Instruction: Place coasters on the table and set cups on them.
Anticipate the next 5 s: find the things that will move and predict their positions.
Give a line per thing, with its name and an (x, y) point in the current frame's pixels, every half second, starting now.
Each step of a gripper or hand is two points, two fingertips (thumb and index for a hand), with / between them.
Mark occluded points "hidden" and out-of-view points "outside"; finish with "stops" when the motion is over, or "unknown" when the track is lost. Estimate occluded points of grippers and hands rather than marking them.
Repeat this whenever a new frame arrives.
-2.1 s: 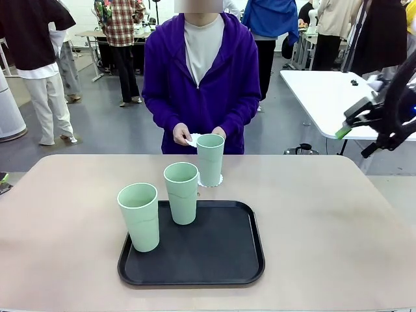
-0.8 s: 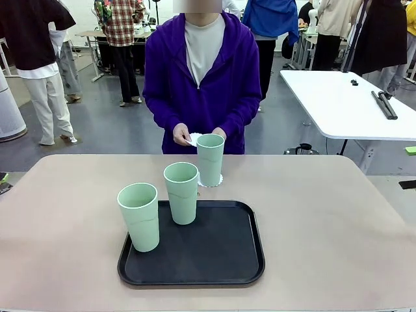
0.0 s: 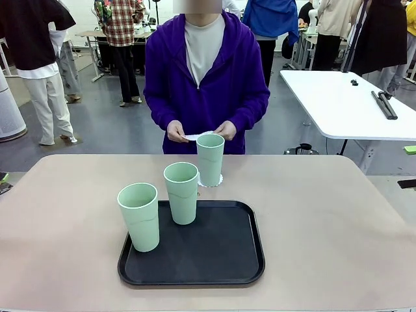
white scalloped coaster: (205, 135) (284, 164) (311, 179) (319, 186) stops
white scalloped coaster: (193, 137) (196, 134) (194, 134) (193, 135) (188, 134) (181, 134) (183, 135) (190, 135) (195, 134) stops
hand on the left: (184, 135)/(188, 140) (187, 134)/(192, 138) (186, 134)/(192, 138) (185, 134)/(190, 138) (181, 134)/(185, 138) (176, 134)/(179, 138) (178, 134)/(181, 138) (185, 135)/(188, 138) (189, 134)/(192, 138) stops
hand on the right: (214, 132)/(215, 136) (283, 156)/(289, 156) (305, 167)/(313, 167) (269, 156)/(274, 158) (197, 132)/(195, 137) (184, 134)/(181, 139) (187, 134)/(183, 139) (194, 133)/(191, 138) (198, 134)/(197, 138) stops
robot's right gripper: (400, 184)/(405, 152) (400, 184)/(405, 152) (400, 184)/(405, 152) (400, 184)/(405, 152) (400, 184)/(405, 152) (400, 184)/(405, 152) (400, 184)/(405, 152) (394, 158)/(390, 132) (333, 135)/(316, 137) (275, 145)/(256, 155) (271, 149)/(253, 159)

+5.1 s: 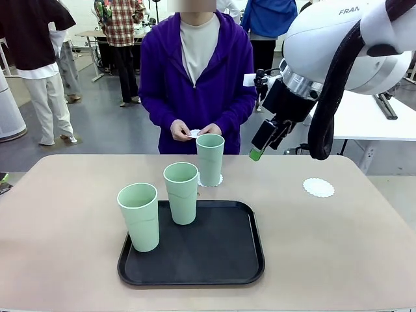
robot's right gripper: (271, 148)/(253, 158) (257, 147)/(245, 154) (243, 153)/(244, 167) (236, 162)/(236, 177) (237, 161)/(238, 176) (219, 181)/(222, 199) (212, 182)/(216, 200) (209, 182)/(212, 199) (210, 180)/(211, 197) (209, 183)/(207, 198) (204, 184)/(204, 198)

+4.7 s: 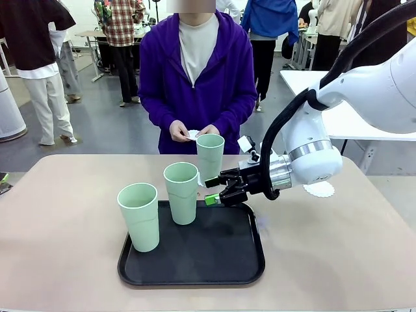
light green cup: (182, 192) (182, 192) (182, 192) (182, 192) (182, 192) (181, 191) (179, 191) (179, 192) (178, 190) (183, 187) (214, 159)
robot's right gripper: (206, 185)/(206, 200) (203, 182)/(203, 197) (196, 186)/(196, 200) (189, 190)/(190, 205) (185, 192)/(187, 207) (180, 191)/(182, 206) (178, 192)/(180, 207) (173, 198)/(175, 210) (172, 202)/(173, 207) (177, 195)/(179, 208) (207, 170)/(206, 185)

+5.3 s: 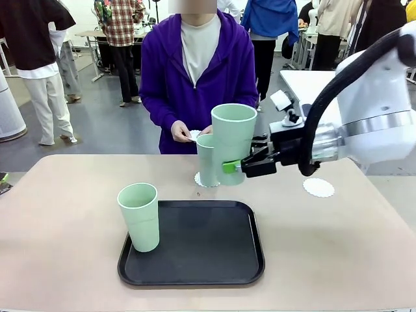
light green cup: (233, 142) (237, 140) (246, 137) (316, 123) (344, 117) (345, 117) (348, 117) (333, 129) (330, 140) (327, 151) (324, 161)
robot's right gripper: (224, 153)/(223, 168) (228, 151)/(226, 167) (237, 148)/(235, 163) (315, 133)/(309, 139) (343, 127)/(336, 130) (338, 128)/(330, 131) (339, 128)/(331, 132) (325, 138)/(321, 146) (319, 153)/(317, 162) (315, 167)/(316, 177) (315, 167)/(317, 177)

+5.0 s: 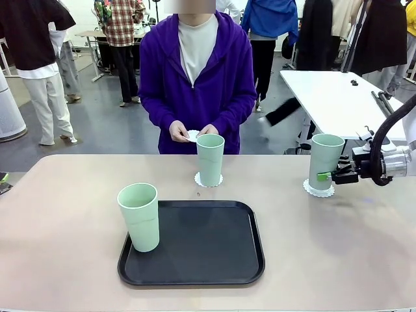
robot's right gripper: (315, 167)/(317, 177) (315, 169)/(317, 179) (317, 169)/(318, 178) (314, 171)/(317, 180) (315, 171)/(318, 181) (316, 174)/(320, 184) (321, 177)/(325, 187) (337, 179)/(339, 189) (374, 179)/(364, 186) (372, 141)/(353, 144) (377, 129)/(348, 138)

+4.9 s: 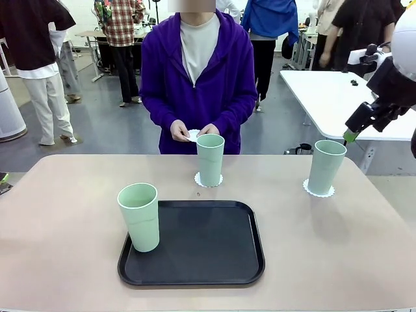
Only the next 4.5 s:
white scalloped coaster: (194, 136) (194, 135) (193, 135) (192, 135) (192, 135) (191, 135) (191, 135) (190, 136) (181, 134) (129, 162)
hand on the left: (189, 136)/(189, 141) (188, 136)/(189, 141) (187, 136)/(188, 140) (186, 136)/(187, 140) (185, 135)/(185, 140) (184, 135)/(184, 140) (183, 136)/(183, 141) (183, 136)/(183, 141) (173, 132)/(174, 137) (123, 156)/(118, 158)
hand on the right: (198, 136)/(198, 141) (197, 136)/(197, 140) (196, 135)/(197, 140) (197, 135)/(197, 140) (197, 135)/(197, 139) (198, 135)/(198, 139) (197, 135)/(198, 140) (197, 135)/(198, 140) (193, 130)/(191, 137) (189, 124)/(184, 134)
robot's right gripper: (376, 129)/(348, 138) (376, 127)/(348, 136) (376, 127)/(348, 136) (376, 127)/(348, 136) (405, 141)/(374, 138) (397, 155)/(388, 134) (409, 169)/outside outside stops

